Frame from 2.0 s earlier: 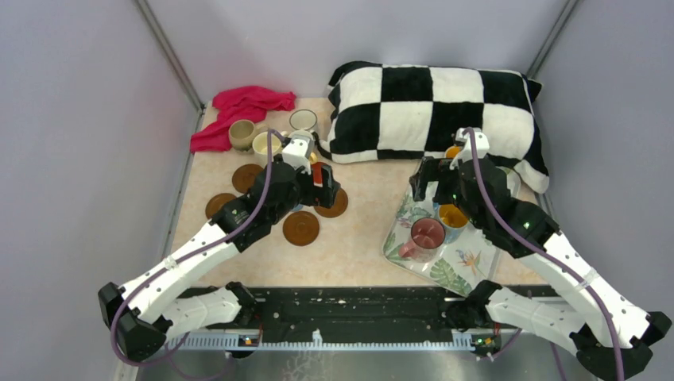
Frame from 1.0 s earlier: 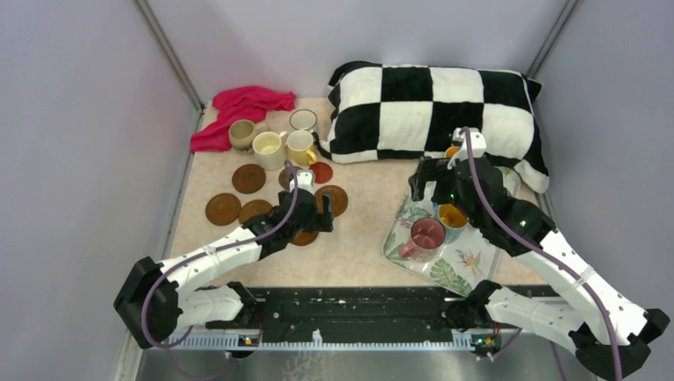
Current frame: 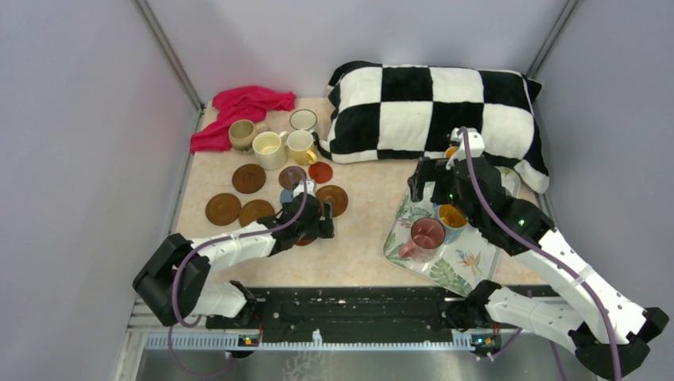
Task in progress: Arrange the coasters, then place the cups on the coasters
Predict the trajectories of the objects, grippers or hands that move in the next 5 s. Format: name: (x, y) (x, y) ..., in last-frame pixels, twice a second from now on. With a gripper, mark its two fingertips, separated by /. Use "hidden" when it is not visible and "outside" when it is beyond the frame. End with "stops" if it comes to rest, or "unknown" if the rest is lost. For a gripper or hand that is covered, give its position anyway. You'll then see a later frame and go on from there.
brown wooden coaster: (301, 228) (327, 233) (354, 241) stops
brown wooden coaster: (331, 201) (334, 199) (333, 199) (333, 199) (333, 199) (333, 199) (323, 219) (319, 234) (317, 241) stops
robot's left gripper: (306, 229)/(333, 228) (336, 231)/(362, 235) (362, 240)/(388, 246) (360, 234)/(387, 240) (339, 194)/(366, 195) (334, 200)/(360, 201) (321, 222)/(347, 222) (319, 238)/(346, 239) (318, 245)/(345, 245) (315, 247)/(343, 247) (313, 221)/(341, 220)

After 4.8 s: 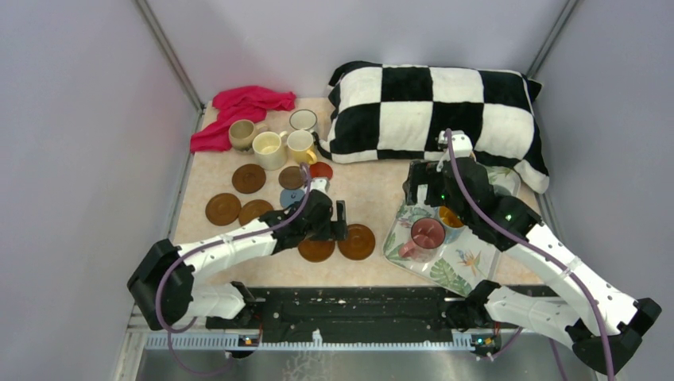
brown wooden coaster: (257, 216) (257, 216) (257, 216) (258, 217) (266, 227) (272, 240) stops
robot's left gripper: (319, 231)/(347, 231) (287, 209)/(315, 201) (262, 205)/(286, 190) (260, 214)/(283, 198) (270, 229)/(293, 213) (274, 244)/(296, 226) (273, 248)/(296, 231) (271, 231)/(297, 218) (253, 214)/(278, 199) (235, 205)/(257, 188) (225, 204)/(244, 185)
robot's right gripper: (405, 184)/(439, 180) (403, 186)/(438, 180) (400, 186)/(434, 179) (399, 187)/(432, 180) (398, 185)/(432, 178) (398, 185)/(432, 177) (399, 185)/(433, 178) (399, 185)/(433, 177) (397, 178)/(431, 170) (406, 175)/(441, 166) (406, 177)/(441, 168)

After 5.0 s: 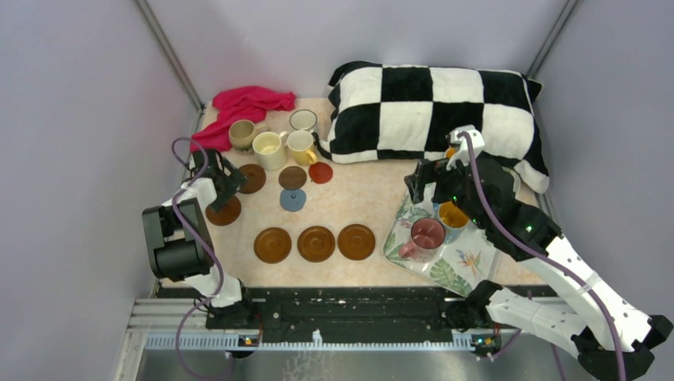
brown wooden coaster: (223, 209) (224, 218) (228, 234) (231, 243) (231, 248) stops
robot's left gripper: (225, 204)/(244, 185) (224, 221)/(240, 197) (228, 238)/(242, 213) (229, 247)/(243, 221) (231, 252)/(245, 226) (227, 239)/(244, 214) (233, 207)/(253, 187) (243, 175)/(262, 157) (251, 177)/(267, 159) (250, 180)/(267, 161) (245, 193)/(261, 173)
robot's right gripper: (406, 177)/(441, 168) (405, 178)/(438, 169) (403, 180)/(437, 170) (403, 180)/(436, 170) (402, 180)/(436, 170) (401, 181)/(435, 171) (401, 181)/(434, 171) (398, 182)/(431, 172) (396, 183)/(429, 173) stops

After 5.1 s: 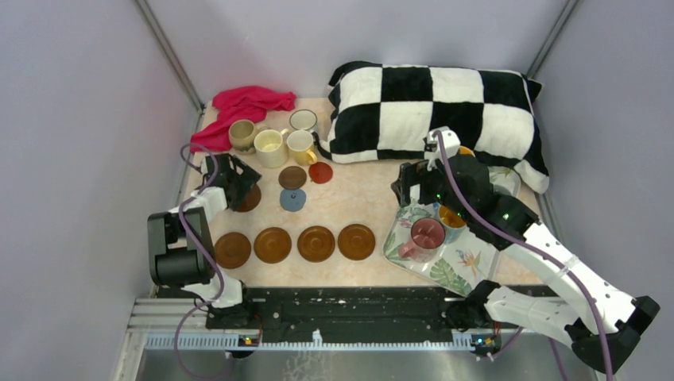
robot's left gripper: (243, 199)/(259, 178) (239, 208)/(255, 186) (237, 210)/(253, 188) (238, 197)/(256, 176) (272, 189)/(295, 175) (297, 188)/(322, 179) (308, 185)/(333, 179) (306, 186)/(331, 179) (302, 192)/(327, 185) (299, 194)/(325, 187) (296, 198)/(321, 191)

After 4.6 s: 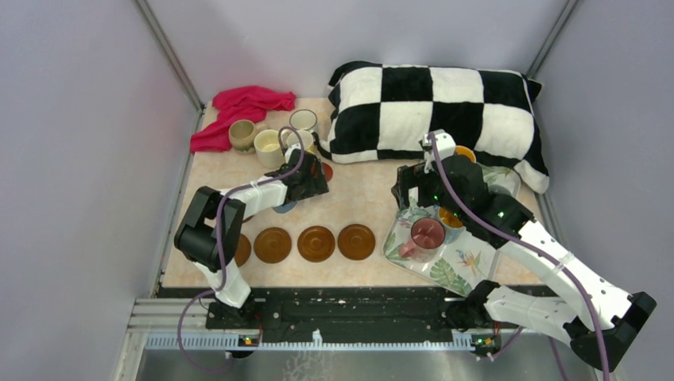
robot's left gripper: (298, 195)/(324, 188) (295, 198)/(321, 191) (295, 199)/(320, 192) (290, 189)/(316, 181) (275, 179)/(299, 168) (278, 182)/(302, 172) (279, 186)/(302, 175) (278, 192)/(301, 181) (284, 173)/(309, 163) (296, 179)/(319, 171) (306, 184)/(330, 177)

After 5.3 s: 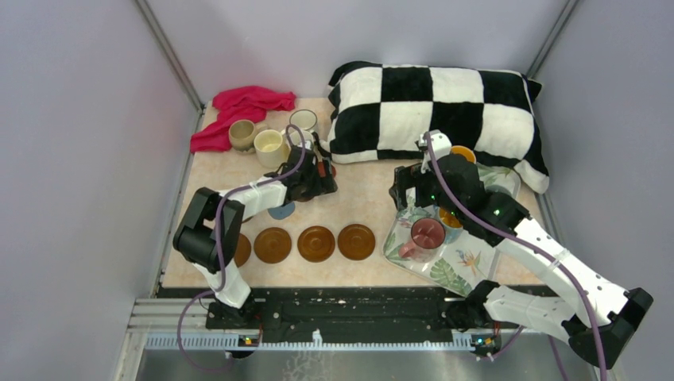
small dark brown coaster: (303, 189) (314, 198) (318, 202) stops
robot's left gripper: (312, 192)/(336, 187) (322, 202)/(347, 199) (324, 208)/(350, 206) (325, 203)/(351, 201) (328, 172)/(355, 170) (317, 172)/(343, 171) (322, 173)/(347, 172) (332, 178)/(358, 178) (322, 174)/(348, 176) (312, 169)/(339, 170) (312, 173)/(338, 172)

